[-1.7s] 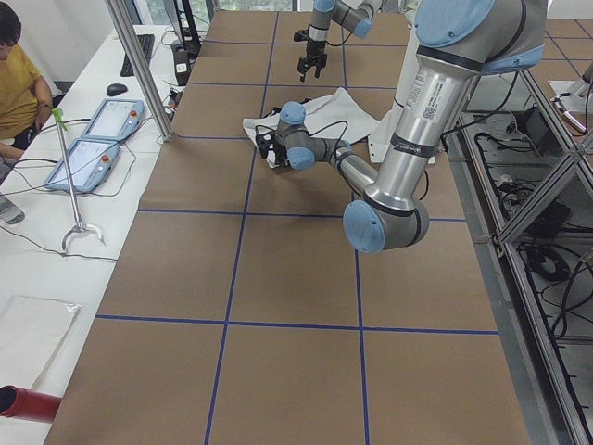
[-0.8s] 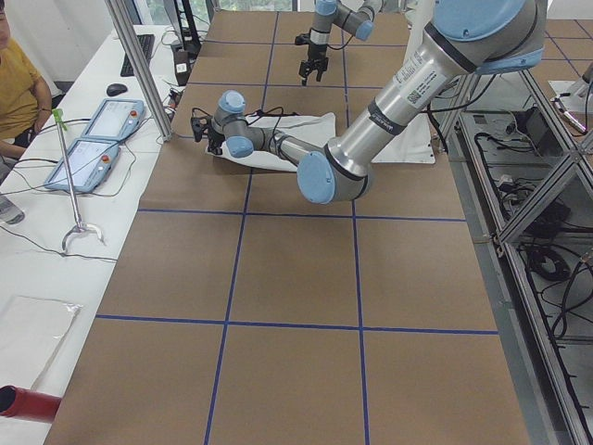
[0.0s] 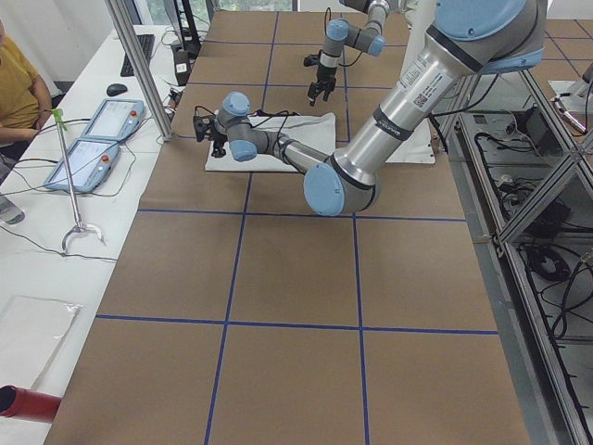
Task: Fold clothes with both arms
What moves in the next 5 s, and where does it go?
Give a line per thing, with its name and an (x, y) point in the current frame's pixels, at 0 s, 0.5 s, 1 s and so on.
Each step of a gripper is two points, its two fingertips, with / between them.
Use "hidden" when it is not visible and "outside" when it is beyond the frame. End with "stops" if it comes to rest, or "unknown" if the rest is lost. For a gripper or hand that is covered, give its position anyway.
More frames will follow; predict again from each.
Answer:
robot's left gripper: (213, 155)/(211, 141) (221, 158)/(219, 144) (223, 160)/(221, 145) (224, 160)/(221, 145) (224, 159)/(221, 144) (224, 158)/(221, 143) (224, 157)/(221, 142) (225, 155)/(222, 140) (260, 151)/(255, 137) (307, 157)/(300, 144) (329, 169)/(322, 157)
robot's right gripper: (312, 106)/(324, 102) (318, 114)/(332, 109) (318, 122)/(333, 118) (318, 124)/(333, 119) (319, 125)/(334, 120) (320, 126)/(334, 122) (323, 127)/(330, 125) (326, 125)/(327, 125) (325, 119)/(327, 118) stops

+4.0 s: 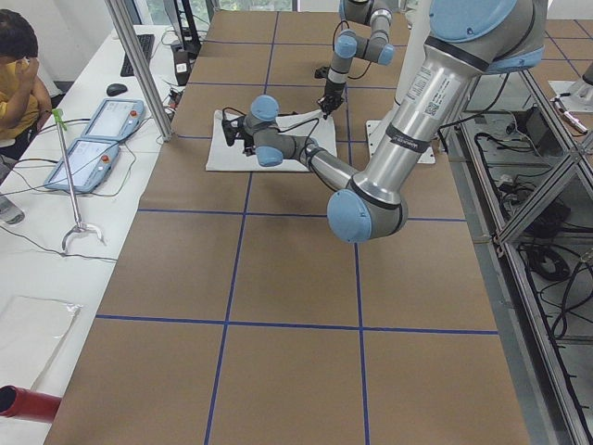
white shirt: (271, 142) (272, 142) (273, 141) (274, 141) (276, 141) (279, 141) (282, 140) (286, 138) (279, 139) (272, 141) (265, 142)
robot's left gripper: (262, 151)/(257, 137) (308, 158)/(301, 145) (330, 169)/(322, 158) (335, 172)/(327, 161) (336, 171)/(330, 162) (339, 159)/(339, 159) (343, 149)/(343, 149) (346, 132)/(346, 132) (318, 125)/(318, 125) (284, 131)/(284, 130) (251, 146)/(250, 146)
robot's right gripper: (325, 118)/(327, 118) (327, 117)/(328, 117) (328, 118)/(329, 118) (328, 118)/(329, 118) (328, 118)/(329, 118) (328, 118)/(329, 118) (338, 113)/(339, 113) (340, 103)/(341, 103) (309, 96)/(311, 96) (282, 105)/(283, 104) (258, 112)/(259, 111)

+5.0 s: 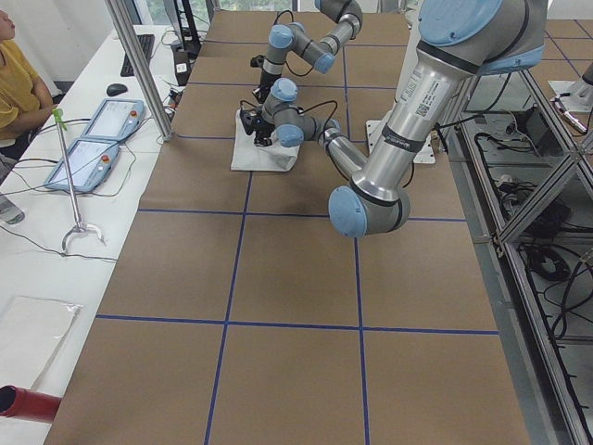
robot's left gripper: (252, 145)/(251, 145) (223, 165)/(218, 150) (215, 171)/(210, 151) (226, 180)/(228, 159) (224, 209)/(236, 188) (220, 248)/(237, 225) (218, 261)/(236, 236) (216, 272)/(232, 245) (220, 288)/(234, 260) (219, 281)/(235, 254) (220, 286)/(237, 259)
robot's right gripper: (259, 111)/(260, 111) (232, 106)/(241, 104) (223, 94)/(236, 87) (233, 73)/(242, 66) (245, 44)/(249, 36) (263, 27)/(264, 18) (274, 21)/(275, 14) (277, 18)/(278, 10) (280, 17)/(281, 9) stops

